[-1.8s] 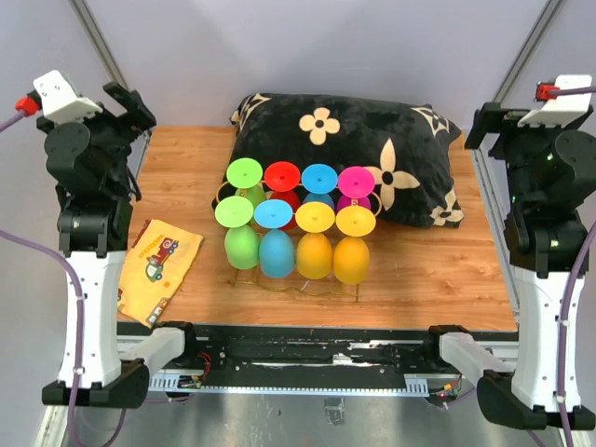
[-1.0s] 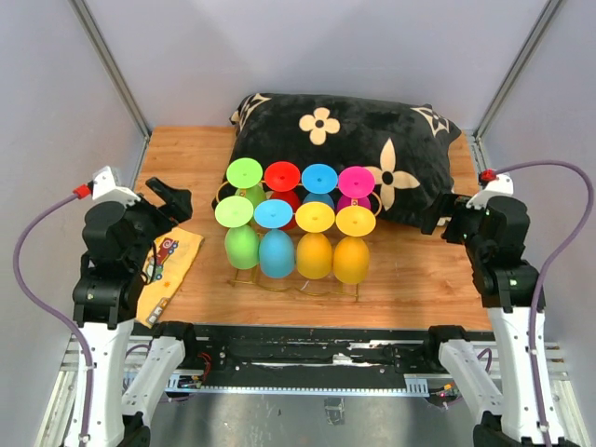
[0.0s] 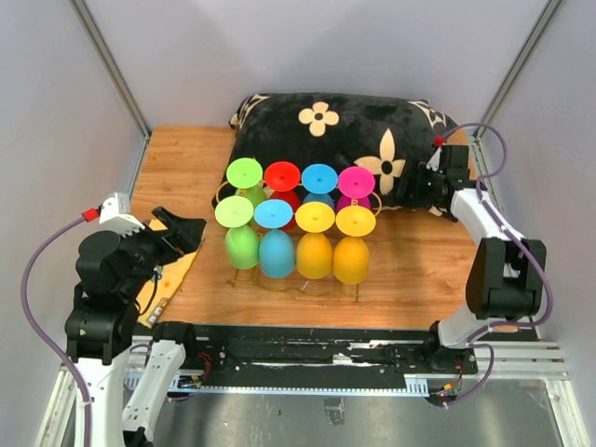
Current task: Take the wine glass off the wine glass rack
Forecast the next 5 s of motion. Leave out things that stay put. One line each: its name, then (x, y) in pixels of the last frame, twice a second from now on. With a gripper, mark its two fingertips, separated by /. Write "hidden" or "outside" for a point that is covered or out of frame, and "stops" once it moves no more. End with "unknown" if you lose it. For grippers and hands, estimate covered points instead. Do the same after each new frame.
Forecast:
yellow plastic wine glass: (353, 246) (353, 246) (353, 246) (353, 246) (352, 245) (349, 243) (349, 243) (349, 242) (349, 231) (348, 223) (348, 223)
yellow plastic wine glass: (315, 241) (315, 241) (315, 241) (315, 241) (313, 240) (311, 239) (311, 239) (311, 239) (312, 230) (312, 223) (312, 223)
gold wire wine glass rack: (297, 237) (297, 237) (297, 237) (297, 237) (296, 236) (294, 235) (294, 235) (294, 234) (293, 227) (292, 222) (292, 222)
robot's left gripper: (175, 230)/(204, 218) (180, 245)/(207, 233) (188, 257)/(211, 241) (184, 257)/(206, 240) (179, 257)/(202, 239) (175, 255)/(198, 238) (174, 255)/(197, 238) (174, 255)/(197, 238) (173, 253)/(196, 236) (175, 250)/(199, 235) (170, 224)/(195, 215)
robot's right gripper: (393, 192)/(421, 199) (402, 181)/(434, 186) (402, 237)/(430, 251) (358, 266)/(377, 277) (345, 250)/(360, 261) (341, 228)/(357, 237) (349, 238)/(365, 247) (338, 244)/(353, 255) (334, 221)/(350, 230) (344, 221)/(365, 229) (396, 220)/(424, 232)

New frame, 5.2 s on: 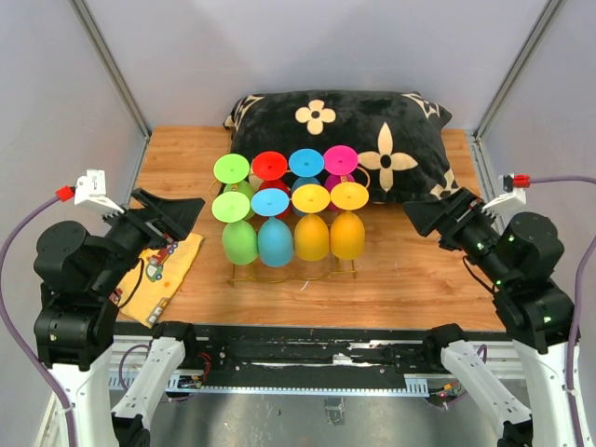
yellow plastic wine glass: (348, 223) (348, 223) (348, 223) (347, 222) (351, 217) (352, 216) (352, 217) (350, 218) (362, 234) (371, 249) (372, 258)
robot's left gripper: (176, 205)/(202, 197) (184, 207)/(209, 203) (190, 205)/(212, 202) (200, 205)/(220, 204) (215, 202)/(230, 207) (222, 196)/(233, 204) (225, 184)/(235, 190) (228, 185)/(237, 194) (311, 222)/(324, 236) (337, 271)/(353, 289) (351, 282)/(366, 299)
robot's right gripper: (404, 203)/(426, 213) (376, 193)/(389, 206) (371, 189)/(378, 197) (364, 194)/(367, 198) (365, 196)/(365, 197) (369, 197)/(369, 197) (370, 202)/(370, 202) (364, 199)/(364, 200) (376, 217)/(377, 217) (391, 254)/(392, 254) (394, 264)/(394, 263)

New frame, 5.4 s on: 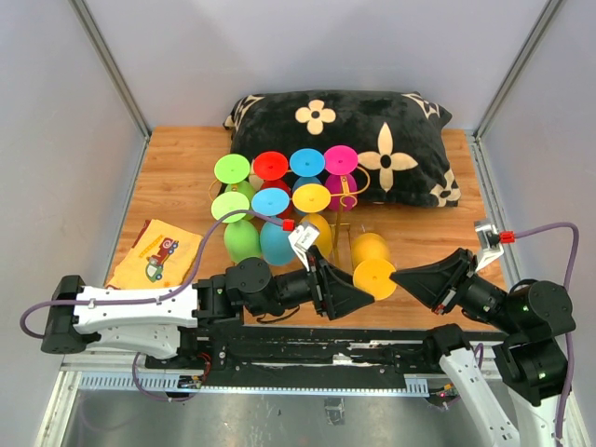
yellow plastic wine glass: (373, 266) (372, 267) (372, 270) (366, 288) (357, 308) (354, 309) (360, 308) (366, 298) (400, 271) (407, 246) (399, 234)
robot's left gripper: (366, 285)/(375, 296) (370, 288)/(376, 296) (374, 297)/(374, 297) (354, 335)/(354, 335) (325, 352)/(325, 352) (323, 351)/(323, 351) (325, 350)/(325, 350) (334, 326)/(327, 355) (342, 312)/(342, 354) (341, 299)/(352, 333) (335, 296)/(346, 326)
robot's right gripper: (392, 272)/(392, 271) (391, 275)/(391, 274) (396, 278)/(399, 270) (406, 240)/(429, 238) (366, 278)/(378, 272) (367, 289)/(368, 284) (363, 295)/(362, 293) (365, 289)/(365, 289) (413, 258)/(415, 257) (407, 234)/(409, 234) (388, 216)/(390, 216)

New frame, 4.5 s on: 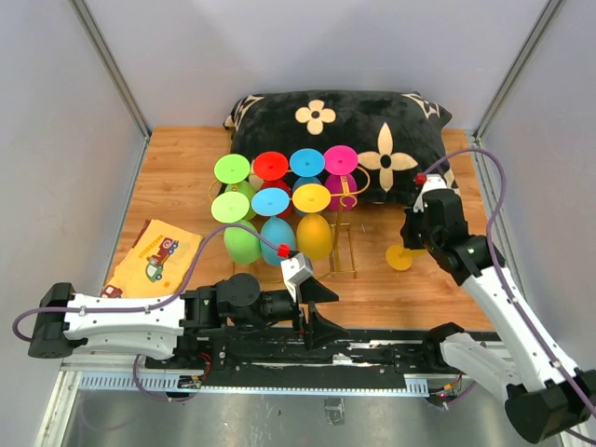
yellow plastic wine glass: (408, 245) (399, 233) (393, 224) (393, 220) (393, 220) (393, 220) (393, 220) (393, 220) hidden hidden hidden
robot's left gripper: (339, 299)/(350, 331) (334, 296)/(345, 325) (329, 293)/(342, 320) (327, 287)/(343, 314) (348, 261)/(370, 289) (316, 185)/(345, 203) (232, 170)/(267, 175) (218, 167)/(259, 167) (209, 179)/(245, 178) (218, 182)/(252, 183) (223, 183)/(256, 185)
robot's right gripper: (403, 231)/(405, 231) (386, 215)/(387, 214) (377, 215)/(382, 214) (381, 205)/(389, 203) (393, 205)/(410, 203) (377, 227)/(390, 226) (347, 253)/(359, 249) (323, 224)/(338, 223) (319, 198)/(330, 202) stops

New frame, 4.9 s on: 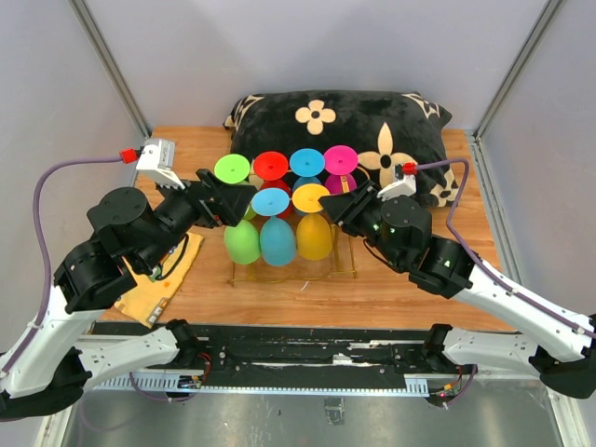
yellow plastic wine glass: (313, 223) (317, 217) (319, 212) (316, 216) (315, 218) (318, 223) (334, 245) (347, 265) (348, 267) (347, 266) (343, 269)
robot's left gripper: (222, 183)/(256, 184) (225, 183)/(258, 185) (230, 184)/(263, 187) (237, 186)/(268, 191) (239, 190)/(268, 195) (248, 193)/(274, 203) (283, 228)/(294, 250) (319, 277)/(327, 301) (324, 288)/(338, 307) (330, 286)/(340, 301) (335, 287)/(340, 296)
robot's right gripper: (322, 197)/(328, 201) (325, 197)/(328, 199) (330, 198)/(331, 199) (324, 205)/(324, 205) (327, 205)/(328, 205) (330, 210)/(330, 210) (345, 247)/(345, 246) (361, 266)/(361, 266) (361, 273)/(361, 272) stops

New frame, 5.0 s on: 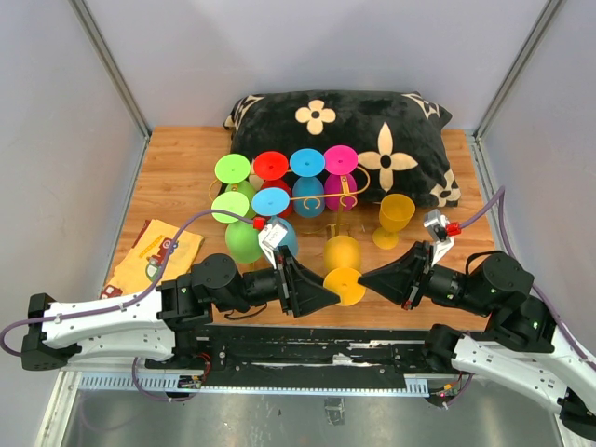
yellow plastic wine glass: (343, 269) (344, 273) (345, 278) (344, 278) (339, 275) (335, 275) (338, 289) (340, 281) stops
robot's left gripper: (335, 287)/(340, 296) (338, 292)/(338, 293) (342, 299)/(342, 299) (342, 301)/(344, 305) (346, 305)/(346, 305) (323, 314)/(323, 314) (319, 337)/(319, 337) (320, 326)/(320, 326) stops
robot's right gripper: (359, 277)/(359, 276) (357, 278)/(357, 277) (347, 281)/(348, 279) (345, 280)/(345, 279) (346, 283)/(348, 276) (372, 241)/(387, 230) (383, 235)/(400, 229) (376, 236)/(394, 236) (375, 252)/(391, 242) (372, 254)/(381, 247) (368, 251)/(375, 248)

